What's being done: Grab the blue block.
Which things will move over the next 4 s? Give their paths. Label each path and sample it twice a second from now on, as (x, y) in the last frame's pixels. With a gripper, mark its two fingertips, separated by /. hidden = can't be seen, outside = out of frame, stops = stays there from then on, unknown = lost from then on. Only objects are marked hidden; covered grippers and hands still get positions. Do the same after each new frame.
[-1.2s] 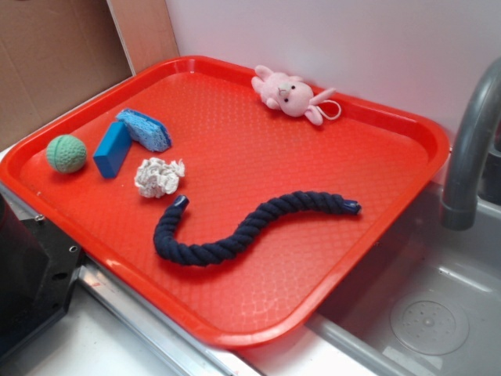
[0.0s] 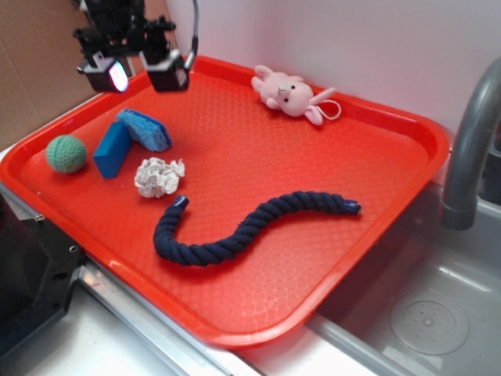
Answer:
blue block: (113, 149) (113, 149) (112, 151) (113, 155) (123, 160) (133, 163) (133, 163) (129, 165) (123, 170)
green crocheted ball: (67, 154) (67, 154) (73, 154) (82, 151) (64, 159) (44, 161) (51, 145) (44, 138) (34, 144)
white crumpled paper: (159, 177) (159, 177) (160, 177) (162, 176) (159, 177) (159, 177) (159, 178) (156, 180) (148, 186)
black robot gripper: (109, 88)/(168, 88) (81, 124)/(129, 136) (78, 143)/(123, 158) (101, 144)/(138, 160) (87, 107)/(111, 114) (70, 54)/(95, 57) (88, 129)/(136, 132) (111, 160)/(161, 166) (111, 162)/(152, 168)

